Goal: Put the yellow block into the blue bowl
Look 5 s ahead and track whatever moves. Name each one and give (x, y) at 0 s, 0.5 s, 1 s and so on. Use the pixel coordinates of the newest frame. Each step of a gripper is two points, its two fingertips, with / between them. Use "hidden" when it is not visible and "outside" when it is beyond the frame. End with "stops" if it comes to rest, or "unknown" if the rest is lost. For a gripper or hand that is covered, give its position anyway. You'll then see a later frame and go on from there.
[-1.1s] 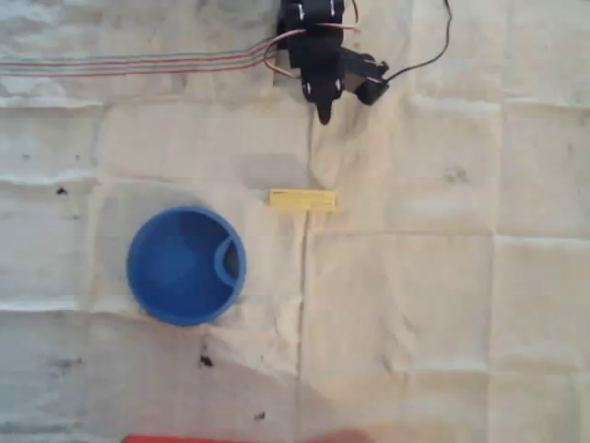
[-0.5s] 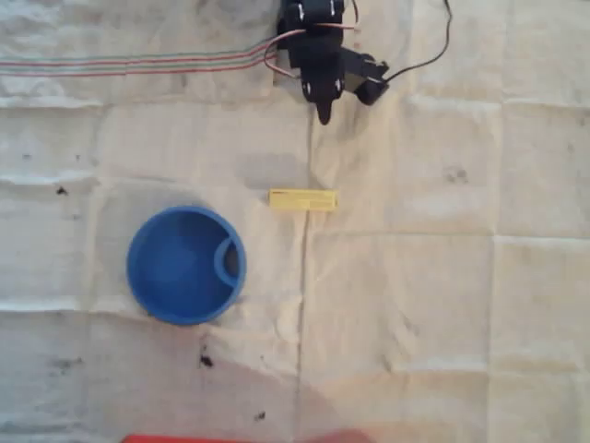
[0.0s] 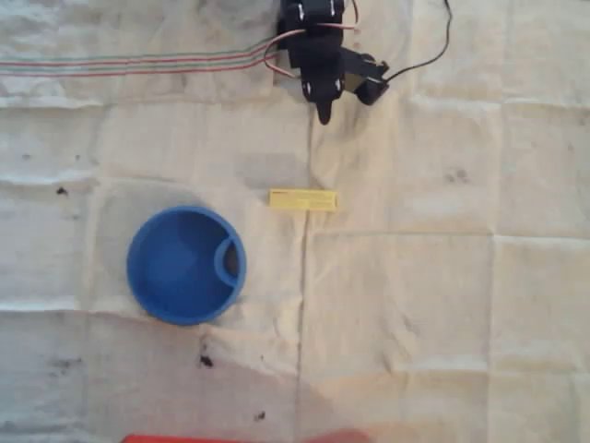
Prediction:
gripper: (323, 120)/(323, 121) (324, 123)/(324, 123) (330, 128)/(330, 128) (336, 170)/(336, 170) (302, 180)/(302, 180) (304, 186)/(303, 187) (304, 185)/(298, 233) (301, 179)/(294, 236) (301, 176)/(294, 231) (301, 176)/(299, 195) (301, 177)/(300, 183)

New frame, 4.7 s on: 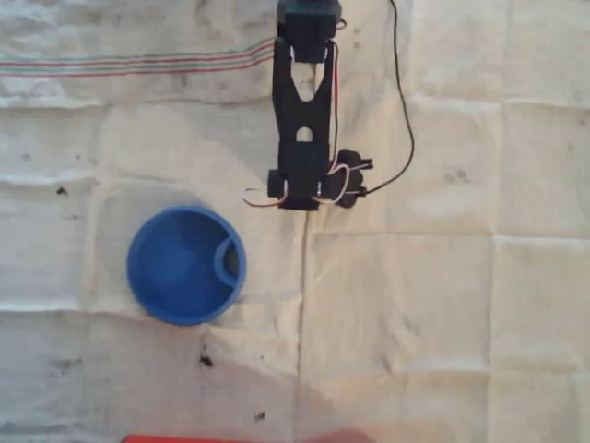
yellow block: hidden hidden (275, 193) (231, 230) (193, 250) (174, 265) (175, 276) stops
gripper: (301, 176)/(301, 182) (299, 185)/(298, 192) (274, 189)/(272, 196) (219, 228)/(216, 233) (193, 251)/(190, 255) (174, 255)/(159, 272) (175, 253)/(156, 275) (204, 223)/(204, 223) (270, 167)/(270, 167) (314, 102)/(314, 102) (321, 83)/(321, 83)

